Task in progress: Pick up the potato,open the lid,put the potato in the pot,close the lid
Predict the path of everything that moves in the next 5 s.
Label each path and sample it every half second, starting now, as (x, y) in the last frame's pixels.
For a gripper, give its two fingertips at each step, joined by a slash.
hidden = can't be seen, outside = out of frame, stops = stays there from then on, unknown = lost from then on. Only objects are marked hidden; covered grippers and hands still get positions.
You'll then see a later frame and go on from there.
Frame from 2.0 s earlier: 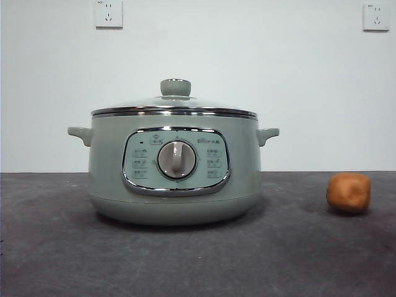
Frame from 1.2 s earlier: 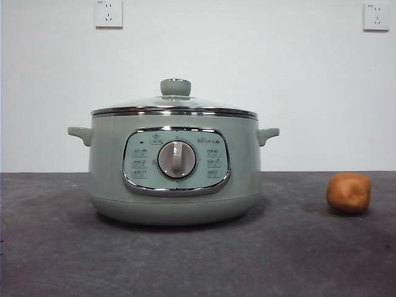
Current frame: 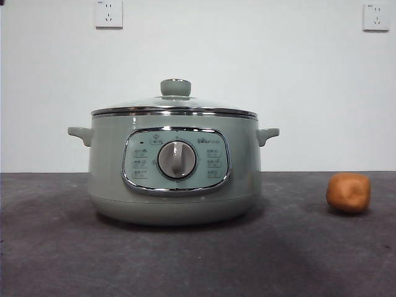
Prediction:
orange-brown potato: (348, 192) (348, 192) (348, 192) (348, 192) (351, 186) (361, 167) (394, 93) (395, 53) hidden (388, 29) (282, 31)
glass lid with green knob: (174, 104) (174, 104) (174, 104) (174, 104) (174, 104) (174, 104) (174, 104) (174, 104) (174, 104) (168, 88) (97, 69)
left gripper: outside (0, 52)/(34, 20) (5, 78)/(53, 46) (11, 94)/(63, 61) (18, 91)/(69, 58) (43, 77)/(90, 42) (118, 72)/(161, 45) (156, 83)/(196, 70) (163, 91)/(192, 87) (159, 72)/(186, 70) (94, 48)/(121, 53)
right gripper: outside (370, 23)/(395, 53) (346, 64)/(391, 88) (316, 141)/(385, 156) (322, 186)/(386, 196) (337, 168)/(382, 170) (376, 122)/(395, 125) outside outside (369, 24)/(395, 42) (255, 26)/(295, 50)

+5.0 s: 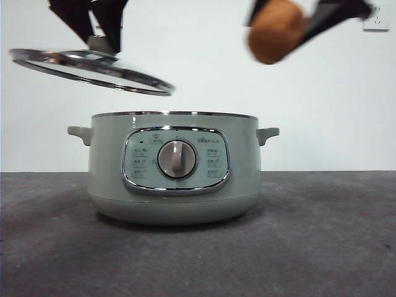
orange-brown potato: (277, 31) (169, 71) hidden hidden hidden hidden hidden hidden hidden hidden hidden
glass lid with green knob: (93, 68) (42, 69) (32, 68) (50, 67) (112, 64) (147, 69) (164, 84) (169, 96) (173, 101) (176, 104) (176, 104)
left gripper: (91, 47)/(118, 52) (35, 52)/(63, 55) (23, 52)/(52, 54) (42, 51)/(70, 51) (103, 45)/(131, 45) (138, 50)/(166, 48) (154, 65)/(183, 64) (160, 81)/(188, 80) (163, 88)/(192, 87) (166, 93)/(193, 91) (158, 87)/(200, 78)
right gripper: (249, 26)/(290, 51) (147, 81)/(184, 98) (145, 140)/(191, 149) (137, 134)/(203, 150) outside outside outside outside outside outside outside

